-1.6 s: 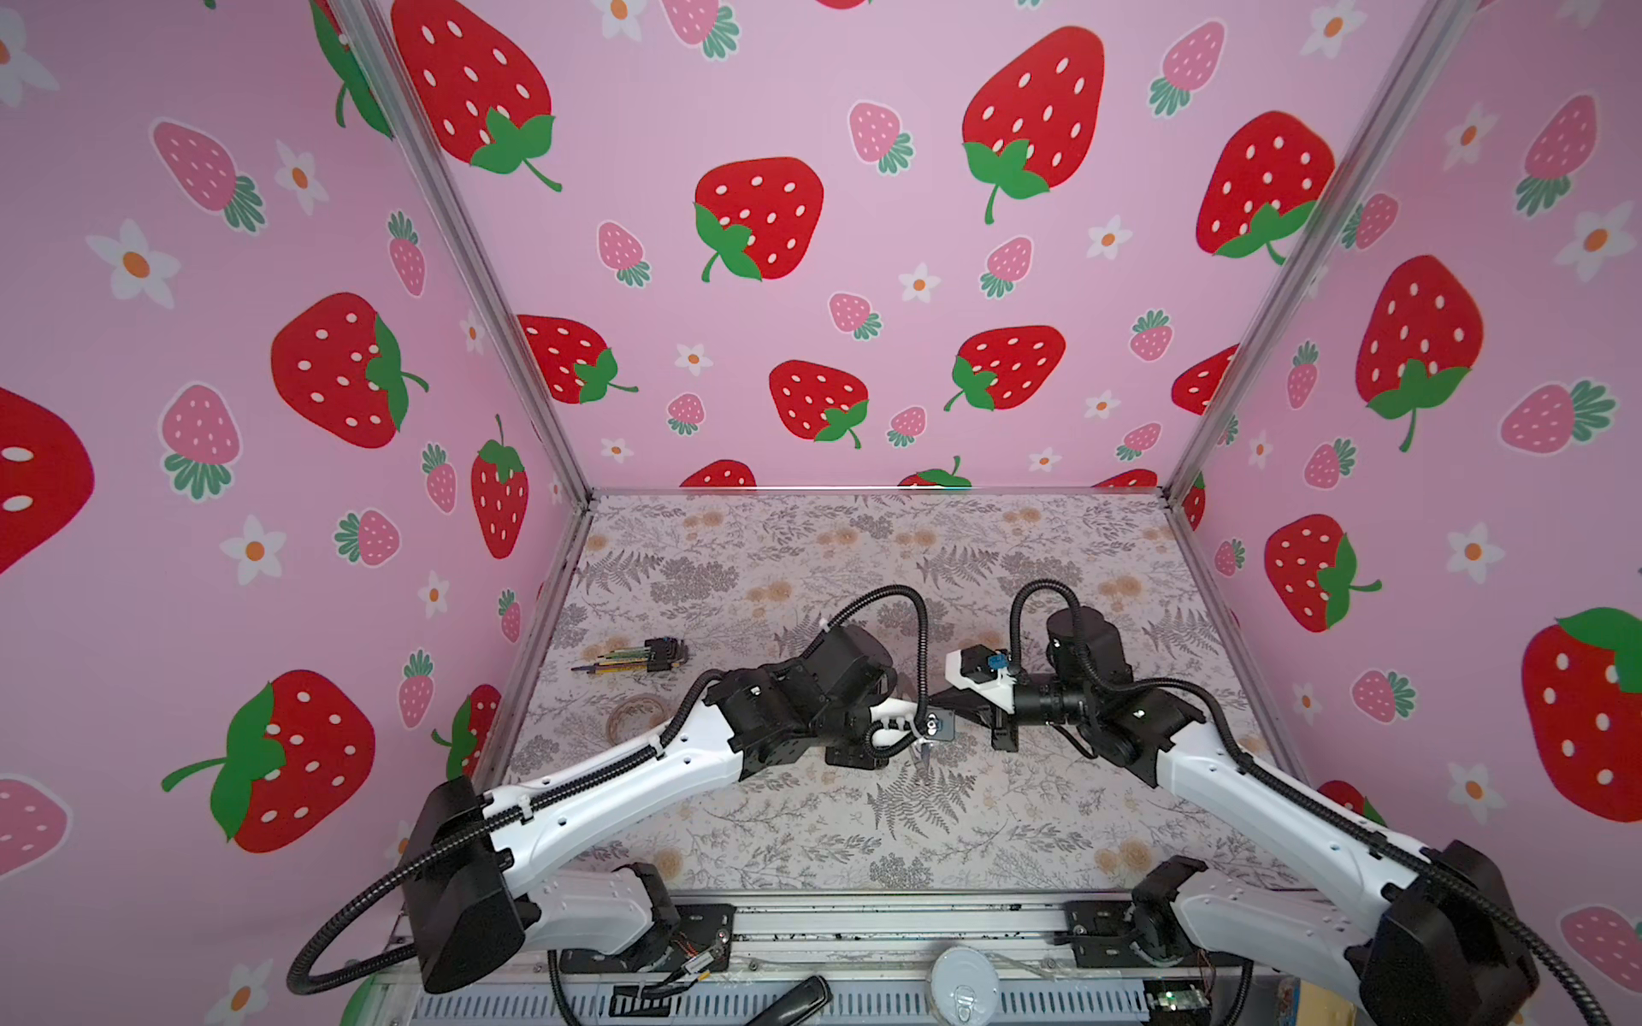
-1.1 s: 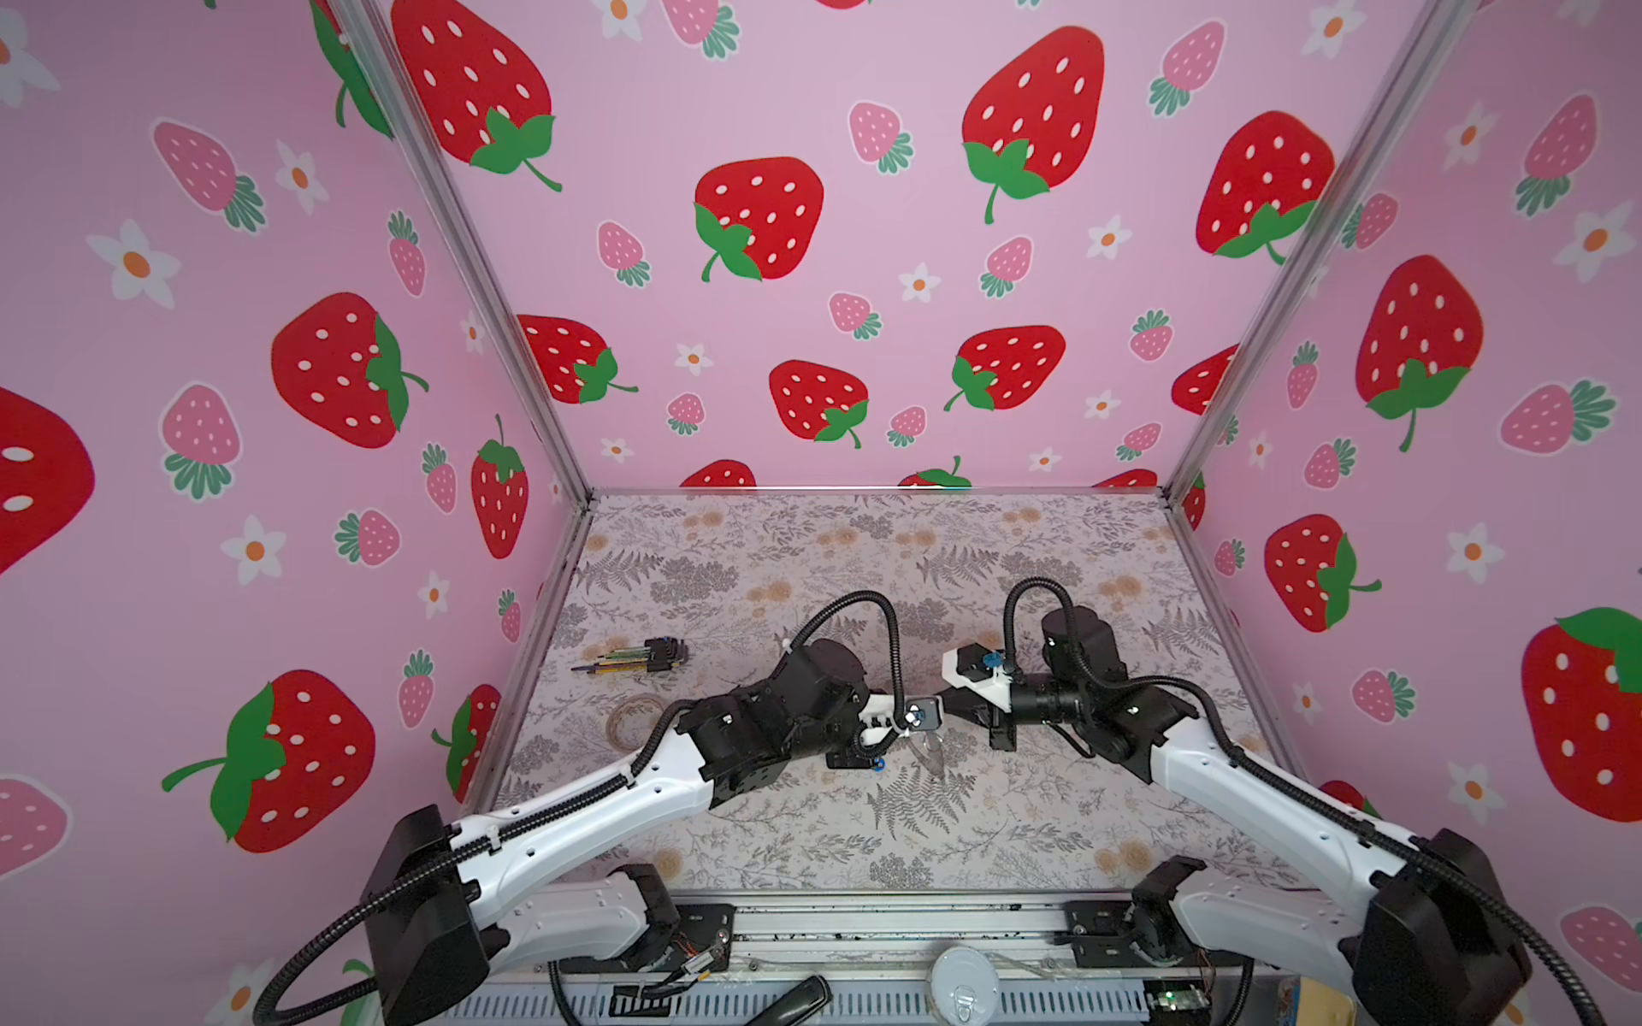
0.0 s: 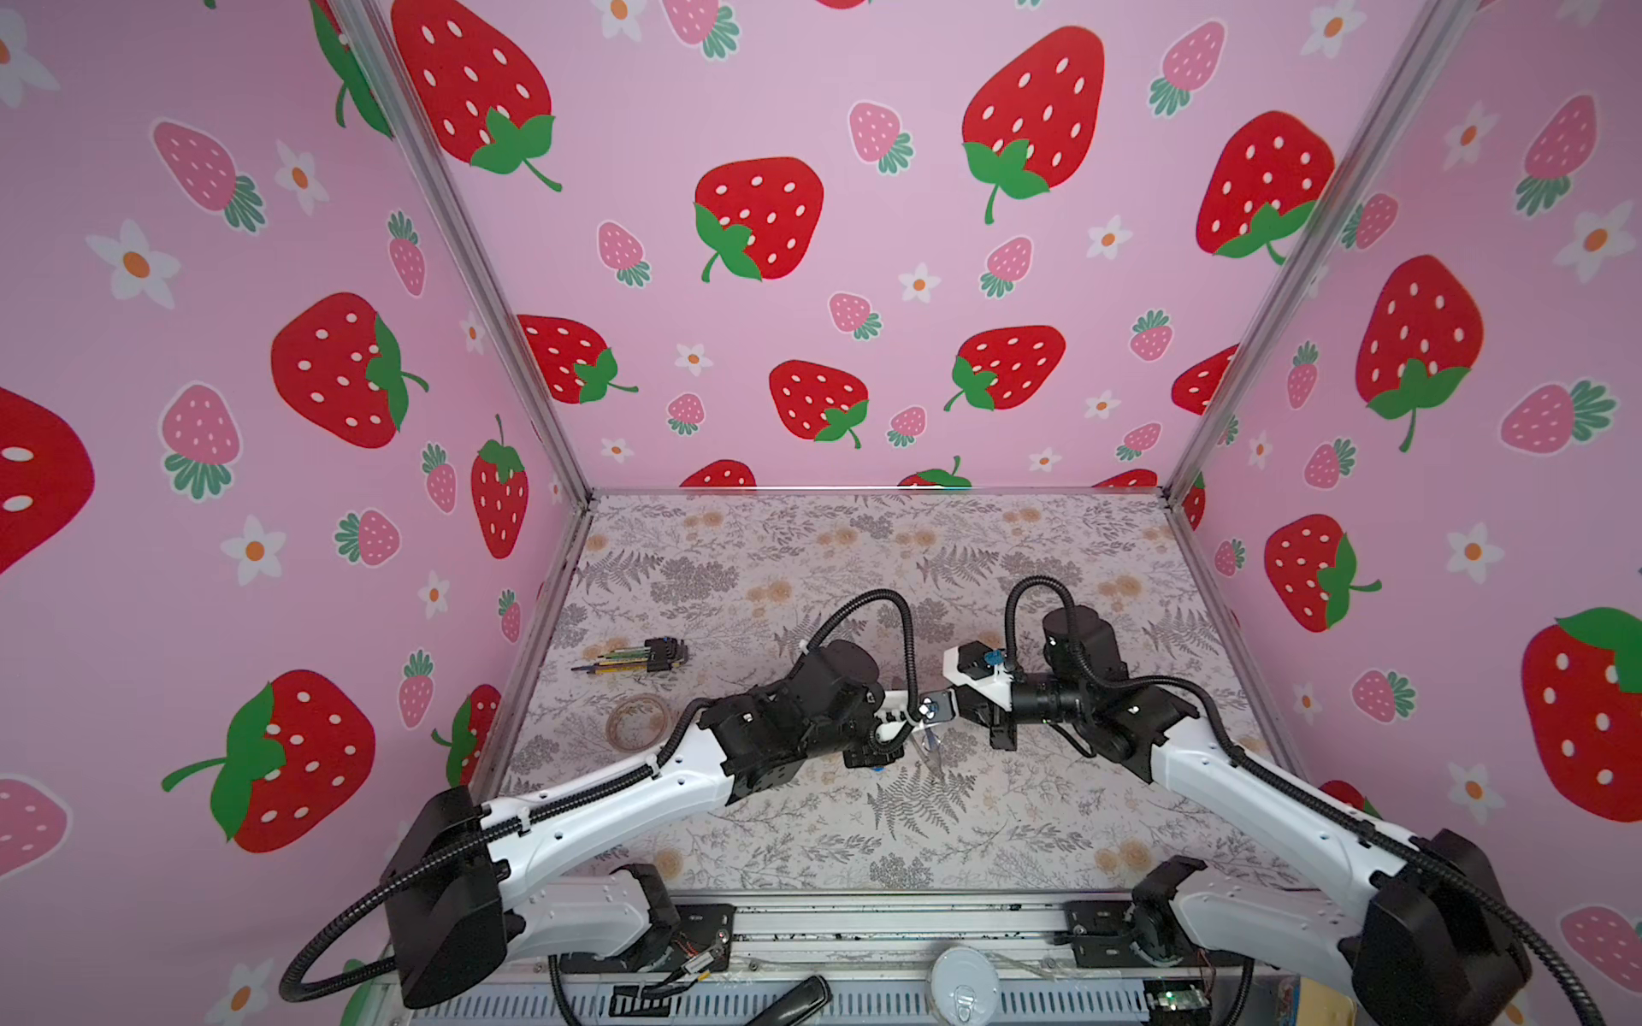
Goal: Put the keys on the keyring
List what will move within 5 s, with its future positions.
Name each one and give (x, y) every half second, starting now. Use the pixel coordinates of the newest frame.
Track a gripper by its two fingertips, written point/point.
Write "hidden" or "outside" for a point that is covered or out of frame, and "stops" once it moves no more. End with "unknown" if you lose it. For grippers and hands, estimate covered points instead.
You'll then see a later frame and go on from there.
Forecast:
robot's left gripper: (913, 707)/(913, 708) (913, 705)/(913, 709) (914, 706)/(914, 707) (908, 714)/(909, 714) (912, 725)/(912, 725) (916, 726)/(916, 726) (917, 727)/(917, 727) (877, 694)/(882, 725) (854, 710)/(868, 741) (837, 730)/(850, 753) (849, 732)/(850, 752)
robot's right gripper: (927, 701)/(927, 701) (926, 701)/(927, 701) (927, 701)/(927, 701) (937, 718)/(938, 702) (937, 730)/(936, 712) (931, 730)/(931, 721) (930, 724)/(930, 724) (935, 727)/(935, 727) (942, 715)/(942, 715) (950, 718)/(950, 718) (951, 725)/(951, 725)

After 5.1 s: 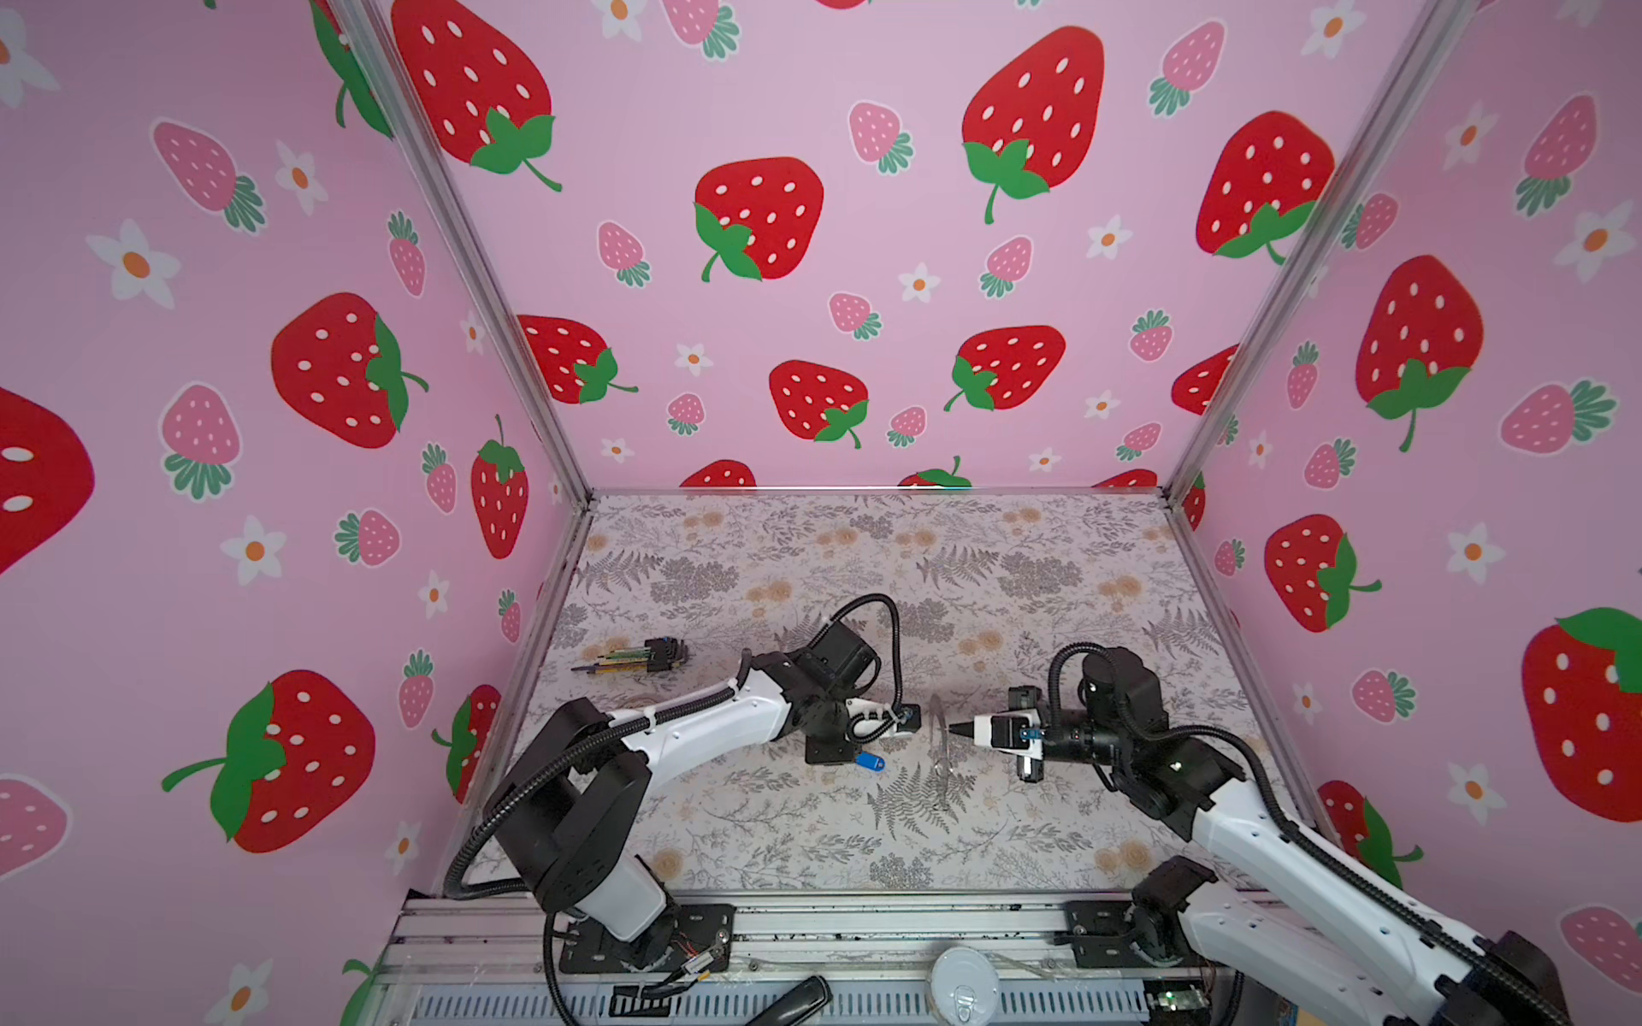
blue-headed key: (867, 759) (867, 759) (867, 759) (867, 759) (870, 762) (872, 760) (869, 718) (881, 682) (903, 692) hidden hidden
robot's left gripper: (855, 730)/(855, 749) (854, 738)/(850, 755) (856, 741)/(853, 754) (857, 745)/(854, 755) (858, 749)/(855, 757) (856, 752)/(856, 753) (866, 689)/(866, 689) (885, 662)/(885, 662) (904, 680)/(904, 681) (919, 696)/(919, 696) (916, 699)/(915, 700)
robot's right gripper: (951, 727)/(951, 726) (949, 729)/(949, 729) (949, 729)/(949, 729) (949, 729)/(949, 729) (949, 728)/(949, 728) (949, 728)/(949, 728) (952, 722)/(952, 722) (938, 704)/(938, 704) stops

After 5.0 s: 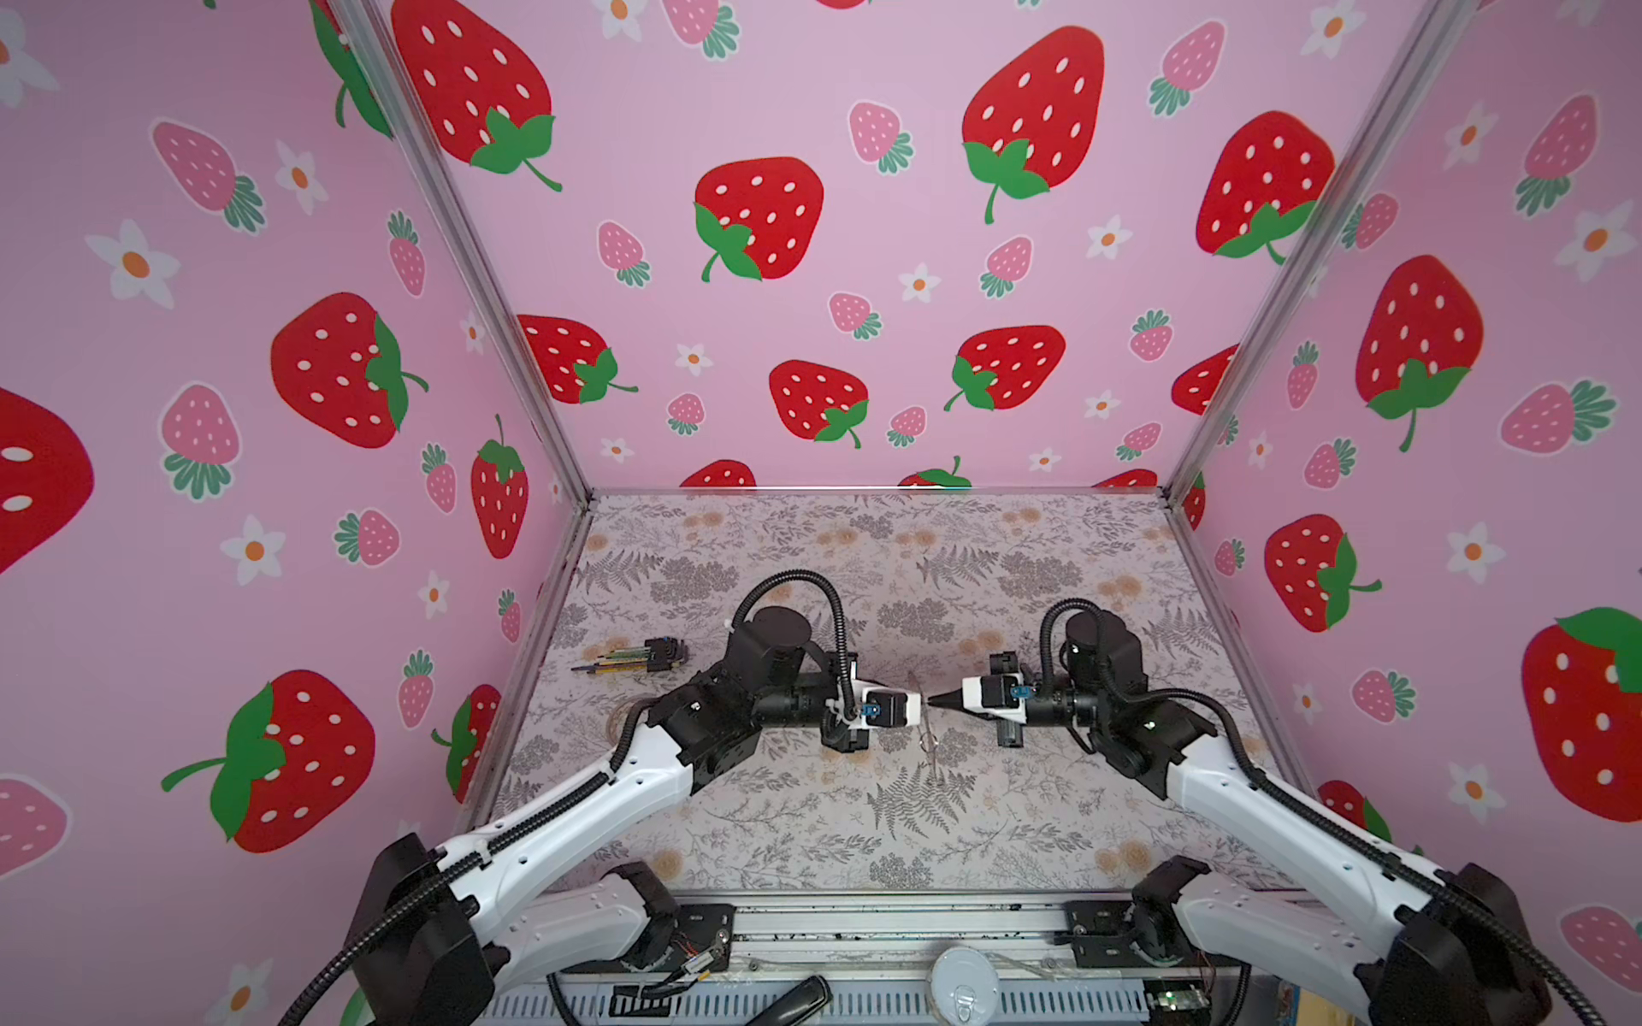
robot's left gripper: (916, 699)/(915, 700) (915, 705)/(915, 706) (913, 706)/(913, 706) (913, 704)/(913, 704) (915, 702)/(915, 702) (920, 699)/(920, 699) (924, 694)/(924, 695) (923, 704)/(923, 704) (908, 685)/(909, 706) (901, 665)/(910, 689) (911, 667)/(919, 689)

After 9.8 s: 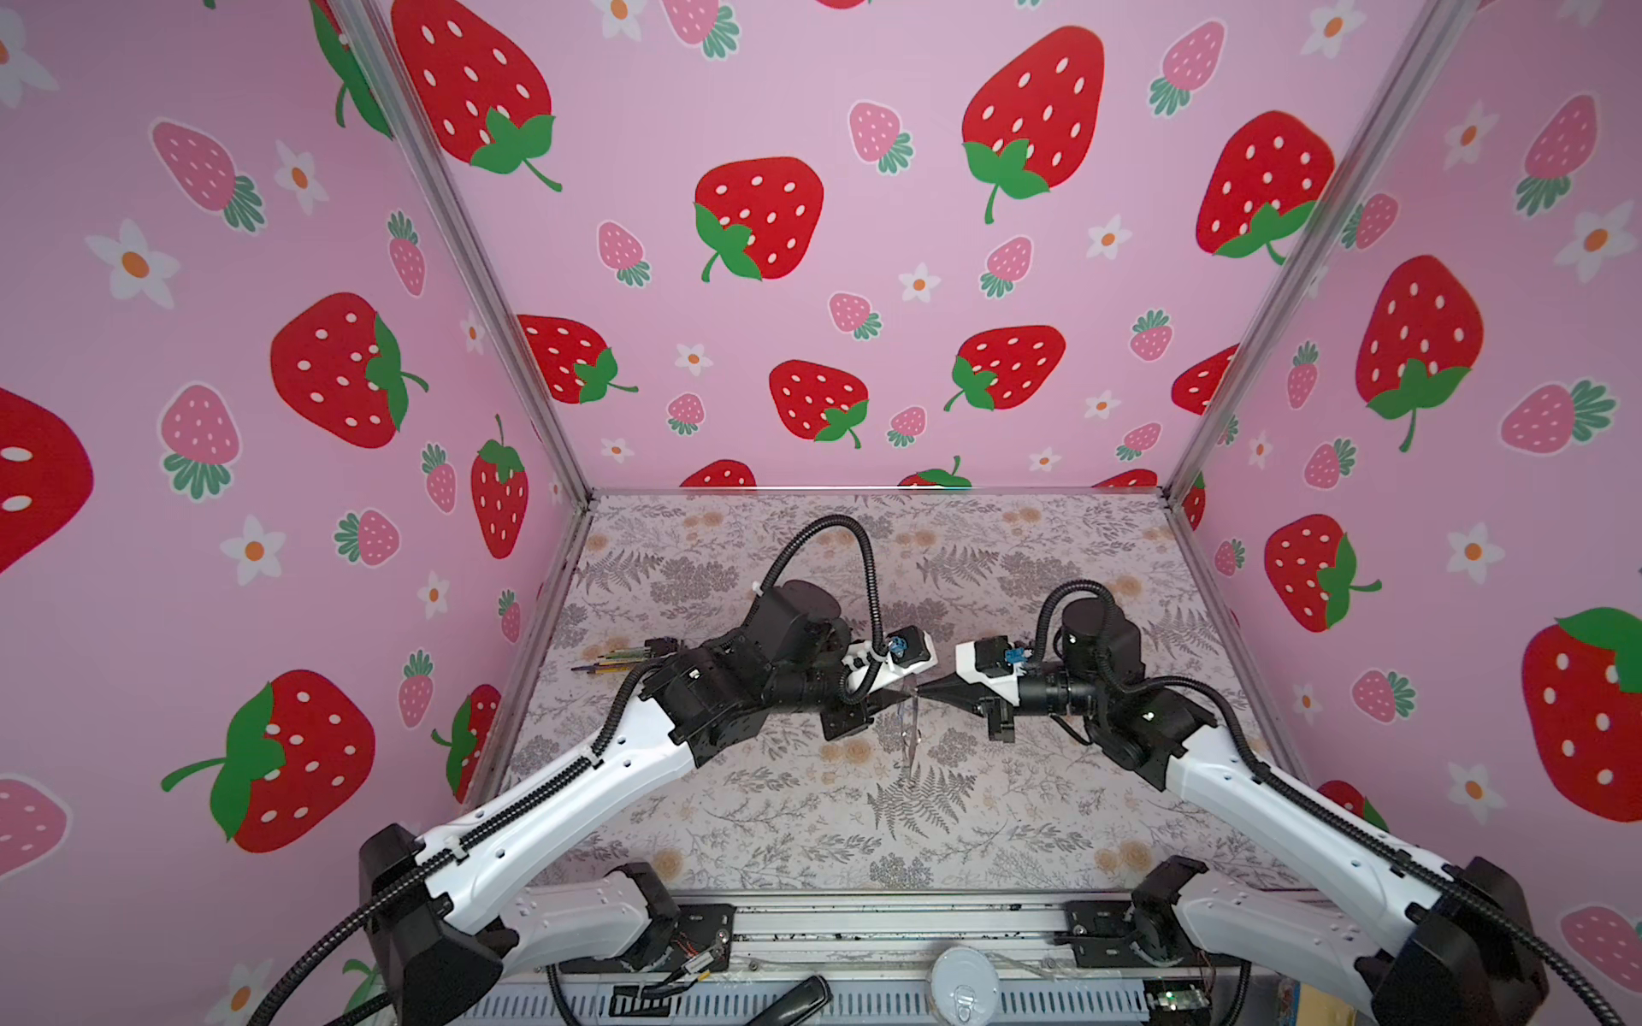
large flat metal keyring: (908, 726) (919, 719) (918, 714) (918, 706) (923, 695) (930, 685) (941, 669) (937, 675) (926, 696) stops
blue-headed key: (906, 708) (913, 696) (918, 685) (920, 677) (928, 669) (937, 661) hidden (931, 654) (926, 664) stops
robot's left gripper: (900, 672)/(907, 696) (906, 677)/(912, 697) (897, 658)/(912, 690) (906, 662)/(916, 682) (911, 662)/(916, 670) (913, 657)/(914, 659) (931, 649)/(932, 651) (900, 621)/(915, 648) (893, 630)/(904, 654) (915, 658)/(920, 678) (921, 669)/(922, 670)
robot's right gripper: (919, 690)/(919, 689) (920, 677)/(920, 677) (925, 669)/(925, 668) (928, 659)/(928, 659) (930, 653)/(930, 653) (943, 645)/(943, 645) (957, 626)/(957, 626) (957, 626)/(957, 626) (939, 654)/(939, 654) stops

